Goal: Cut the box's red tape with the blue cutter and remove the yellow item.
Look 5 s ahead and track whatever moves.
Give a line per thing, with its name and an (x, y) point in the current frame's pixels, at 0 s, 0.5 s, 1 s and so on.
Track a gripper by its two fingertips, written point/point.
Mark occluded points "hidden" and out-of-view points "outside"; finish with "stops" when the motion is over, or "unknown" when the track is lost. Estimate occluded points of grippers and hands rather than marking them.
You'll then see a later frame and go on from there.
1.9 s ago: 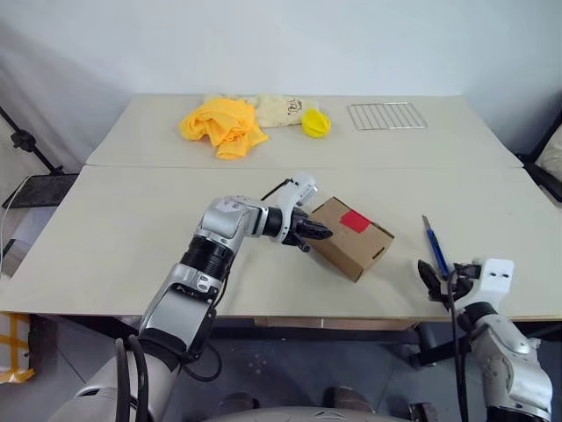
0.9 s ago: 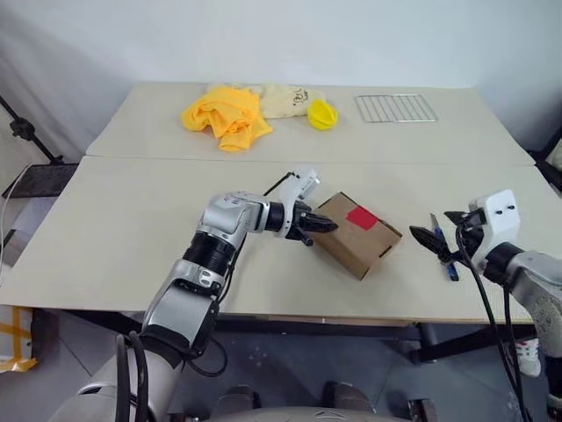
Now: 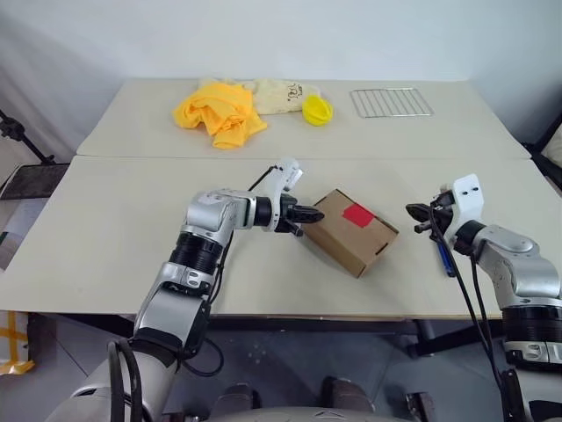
left gripper: (324, 216)/(323, 215) (301, 216)/(300, 215) (315, 241)/(314, 239) (323, 242)/(323, 240) (321, 240)/(320, 238) (321, 244)/(320, 241) (313, 233)/(313, 231) (321, 223)/(320, 221) (340, 214)/(339, 212) (350, 229)/(350, 227) (352, 229)/(351, 228)
right gripper: (406, 207)/(407, 206) (386, 209)/(388, 207) (381, 219)/(382, 217) (379, 238)/(381, 236) (374, 248)/(375, 246) (374, 247)/(376, 246) (392, 234)/(393, 233) (388, 228)/(414, 215) (380, 229)/(412, 215) (376, 229)/(407, 217) (384, 242)/(417, 227)

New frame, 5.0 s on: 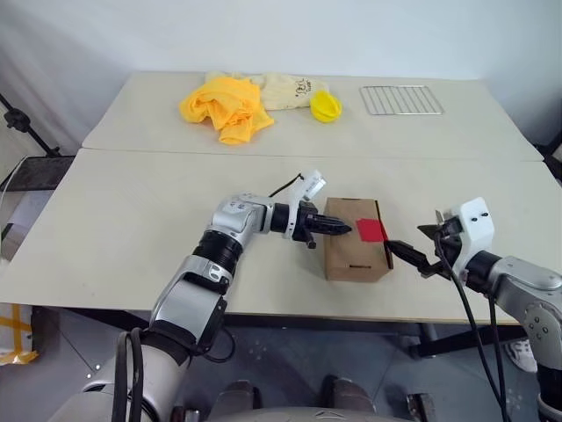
left gripper: (352, 229)/(351, 228) (352, 230)/(351, 229) (351, 231)/(350, 229) (350, 230)/(349, 229) (350, 230)/(349, 229) (348, 230)/(347, 229) (347, 230)/(347, 228) (347, 230)/(346, 228) (349, 232)/(348, 230) (346, 232)/(345, 230) (331, 224)/(330, 222)
right gripper: (384, 242)/(417, 227) (390, 245)/(420, 226) (396, 250)/(426, 227) (400, 269)/(430, 249) (401, 254)/(429, 242) (385, 239)/(392, 236) (374, 236)/(376, 234) (365, 239)/(366, 238) (367, 248)/(368, 247) (373, 247)/(374, 246) (375, 233)/(376, 231)

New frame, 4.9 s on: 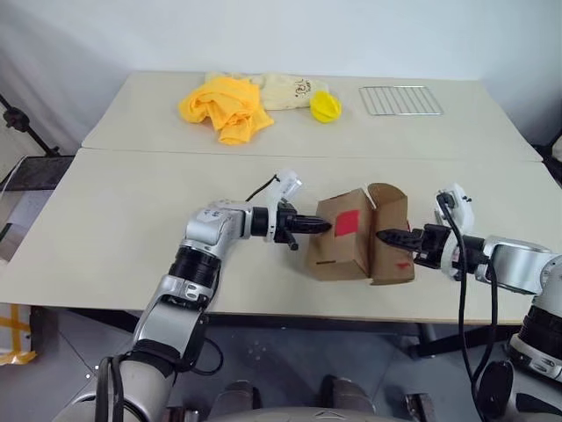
cardboard box with red tape: (361, 236) (363, 232) (365, 229) (364, 232) (362, 241) (359, 251) (364, 246) (370, 241) (373, 240) (377, 239) (381, 238)
yellow and white plush lemon: hidden hidden hidden hidden hidden (326, 239) (330, 236) (331, 236) (332, 238) (335, 238) (338, 238)
left gripper: (332, 227)/(331, 225) (327, 210)/(326, 209) (322, 194)/(322, 192) (332, 194)/(331, 193) (318, 219)/(317, 217) (305, 244)/(304, 242) (305, 247)/(305, 245) (304, 244)/(303, 242) (310, 223)/(305, 208) (335, 224)/(334, 191) (347, 254)/(354, 218)
right gripper: (376, 235)/(377, 233) (374, 227)/(375, 225) (371, 219)/(372, 218) (372, 222)/(373, 220) (376, 237)/(377, 235) (380, 252)/(381, 250) (379, 239)/(380, 237) (399, 201)/(418, 193) (432, 221)/(455, 196) (466, 275)/(481, 236) (483, 296)/(502, 253)

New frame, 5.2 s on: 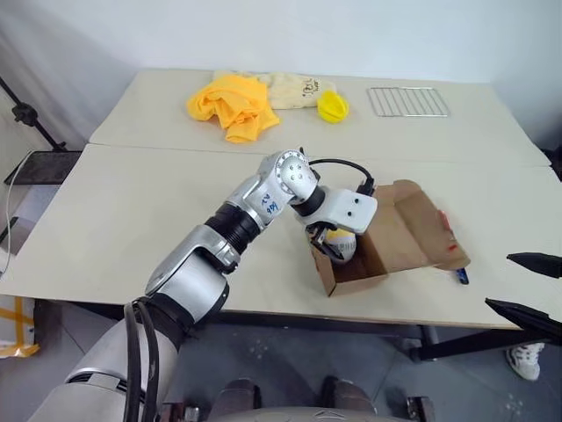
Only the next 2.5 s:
yellow and white plush lemon: (338, 237) (332, 231) (322, 143) (220, 184) (201, 182) (203, 181)
left gripper: (343, 260)/(350, 227) (340, 241)/(343, 228) (335, 138)/(330, 130) (231, 178)/(223, 171) (220, 176)/(207, 166) (243, 186)/(217, 160)
right gripper: (485, 301)/(507, 257) (480, 294)/(503, 251) (478, 268)/(499, 227) (453, 242)/(465, 204) (444, 232)/(451, 197) (465, 237)/(476, 209)

